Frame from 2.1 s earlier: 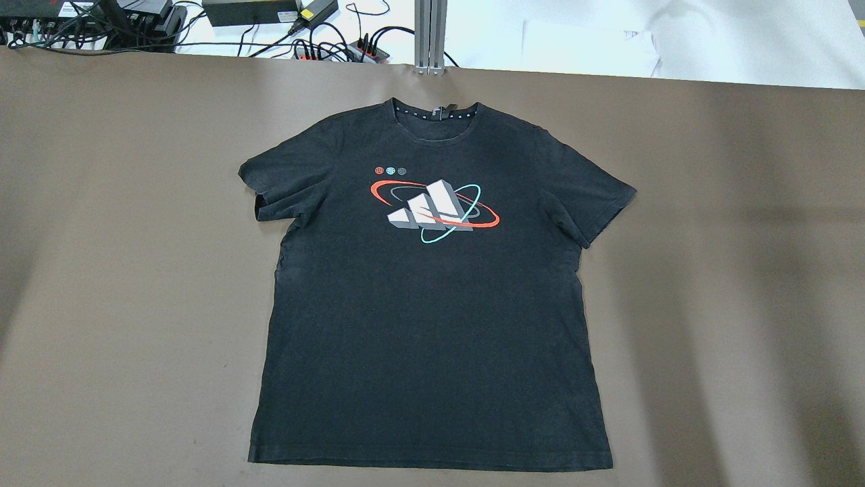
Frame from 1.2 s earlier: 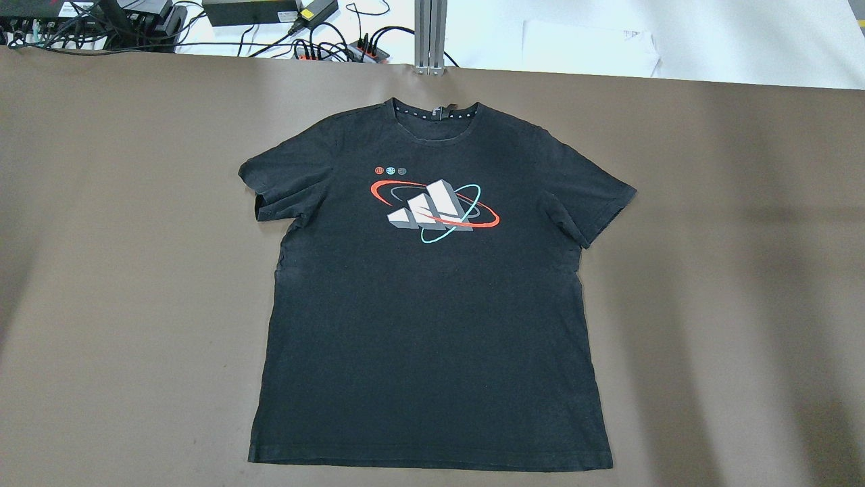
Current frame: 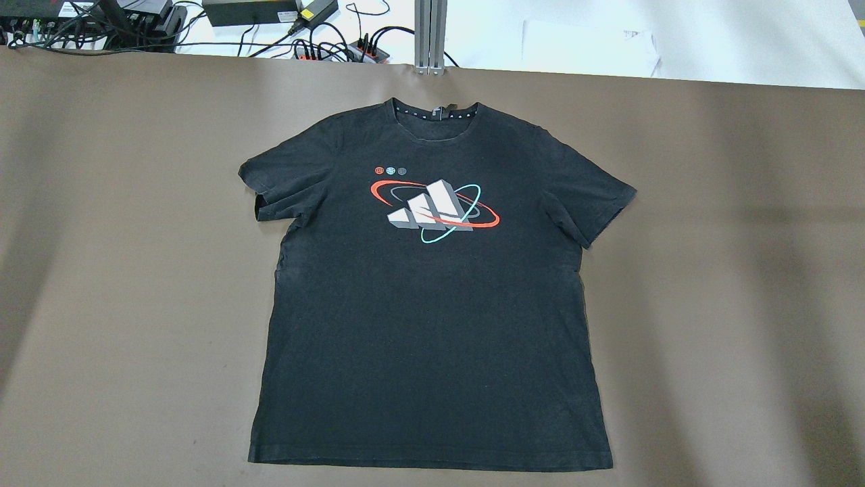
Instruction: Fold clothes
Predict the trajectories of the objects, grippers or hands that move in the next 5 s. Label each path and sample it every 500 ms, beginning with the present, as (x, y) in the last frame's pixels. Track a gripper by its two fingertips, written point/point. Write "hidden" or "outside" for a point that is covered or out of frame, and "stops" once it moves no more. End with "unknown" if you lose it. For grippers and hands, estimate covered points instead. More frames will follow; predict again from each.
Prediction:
robot's left gripper: outside outside (40, 59)/(85, 89) (169, 111)/(207, 132) (216, 151)/(252, 169) (228, 163)/(255, 175) (239, 171)/(245, 173) (246, 176)/(247, 177) (235, 173)/(255, 183) (242, 177)/(248, 181) (251, 168)/(252, 168)
robot's right gripper: outside outside (794, 174)/(852, 157) (711, 193)/(760, 182) (698, 197)/(746, 186) stops

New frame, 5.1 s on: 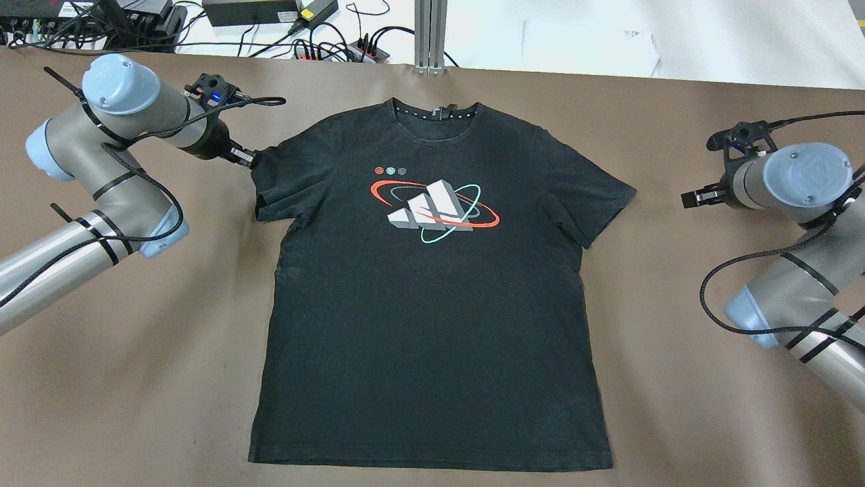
robot's left gripper: (255, 164)/(255, 164) (293, 141)/(294, 141) (368, 161)/(368, 161) (395, 179)/(397, 179) (398, 159)/(428, 163) (391, 155)/(437, 161) (389, 155)/(435, 162) (387, 155)/(432, 162) (385, 154)/(430, 161) (382, 148)/(428, 155) (345, 136)/(390, 144)
robot's right gripper: (694, 198)/(742, 187) (693, 198)/(741, 186) (692, 199)/(740, 187) (689, 201)/(737, 191) (675, 194)/(722, 185) (641, 174)/(684, 176) (628, 177)/(666, 183) (621, 185)/(650, 191) (634, 189)/(637, 189) (626, 181)/(627, 181) (587, 149)/(587, 149)

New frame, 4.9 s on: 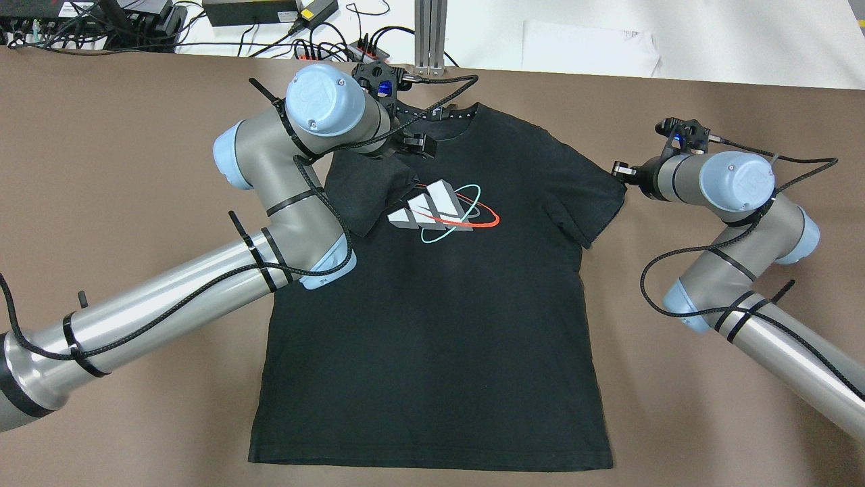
robot's left gripper: (359, 139)/(404, 146) (323, 133)/(366, 142) (319, 134)/(363, 144) (318, 132)/(361, 141) (310, 137)/(354, 142) (294, 201)/(340, 199) (273, 319)/(319, 312) (244, 420)/(288, 414) (238, 454)/(279, 450) (254, 454)/(272, 453) (255, 455)/(268, 453)
robot's right gripper: (600, 159)/(600, 159) (519, 143)/(520, 143) (460, 173)/(461, 173) (455, 179)/(472, 185) (476, 192)/(522, 200) (511, 245)/(559, 258) (523, 321)/(569, 345) (544, 385)/(586, 409) (559, 408)/(599, 431) stops

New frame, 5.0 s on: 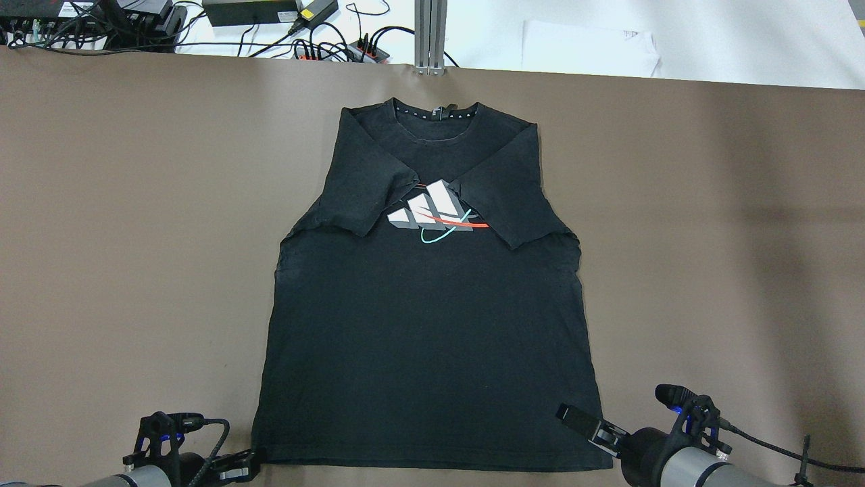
black printed T-shirt: (431, 296) (431, 296) (431, 296) (431, 296) (431, 296) (431, 296) (431, 293) (432, 277) (422, 313) (417, 354) (420, 363)
robot's left gripper: (255, 455)/(268, 453) (261, 454)/(263, 454) (262, 454)/(264, 454) (262, 454)/(264, 454) (263, 454)/(264, 453) (269, 450)/(270, 450) (263, 400)/(265, 400) (259, 325)/(261, 325) (218, 388)/(220, 388) (155, 468)/(156, 469) (248, 347)/(249, 347)
robot's right gripper: (562, 409)/(601, 432) (581, 423)/(622, 444) (590, 438)/(626, 454) (595, 450)/(609, 456) (594, 454)/(606, 459) (592, 452)/(593, 453) (584, 413)/(585, 413) (608, 361)/(609, 361) (614, 461)/(616, 461) outside (623, 441)/(624, 441)

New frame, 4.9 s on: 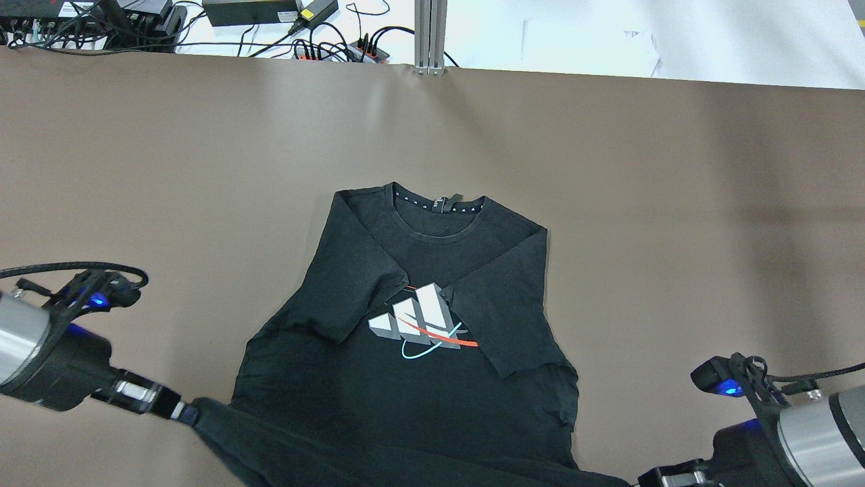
black printed T-shirt: (418, 373) (429, 329) (427, 302) (421, 290) stops
robot's left gripper: (227, 381)/(228, 382) (269, 245)/(271, 245) (292, 178)/(294, 178) (298, 165)/(299, 165) (298, 176)/(299, 176) (270, 164)/(298, 167) (233, 213)/(269, 219) (227, 301)/(260, 313) (242, 330)/(262, 339) (255, 335)/(257, 336) (245, 326)/(265, 336)
robot's right gripper: (621, 470)/(622, 471) (628, 354)/(629, 355) (594, 286)/(595, 286) (593, 269)/(594, 270) (590, 263)/(594, 265) (573, 249)/(604, 259) (566, 247)/(609, 259) stops

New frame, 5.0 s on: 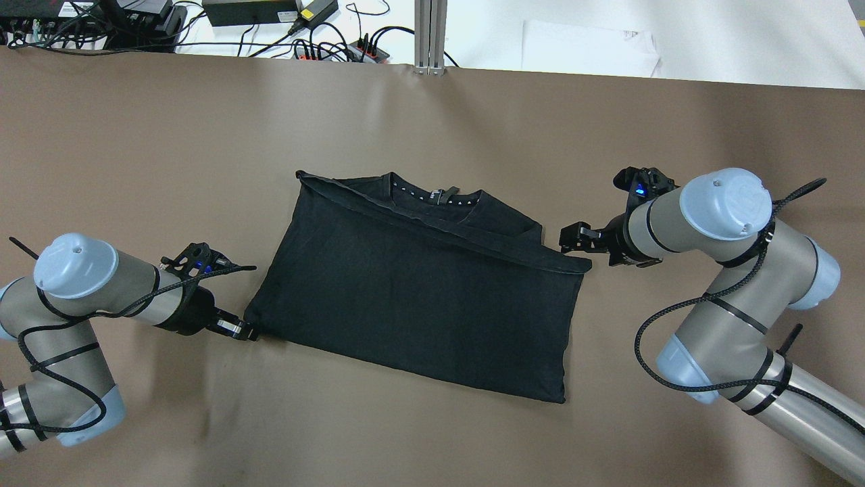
black printed T-shirt: (419, 288) (419, 288) (420, 288) (420, 286) (416, 271) (414, 252) (415, 223) stops
robot's left gripper: (245, 326)/(265, 336) (238, 320)/(270, 335) (252, 317)/(279, 329) (262, 313)/(266, 314) (250, 252)/(252, 253) (294, 152)/(296, 153) (346, 101)/(347, 102) (326, 89)/(339, 93) (264, 57)/(302, 68) (253, 69)/(292, 81) (249, 76)/(288, 88)
robot's right gripper: (564, 249)/(607, 262) (563, 250)/(607, 262) (560, 254)/(603, 266) (559, 255)/(603, 266) (558, 255)/(602, 267) (557, 258)/(601, 269) (554, 261)/(598, 272) (550, 265)/(593, 276) (535, 273)/(576, 290) (513, 277)/(545, 302) (506, 278)/(528, 299)

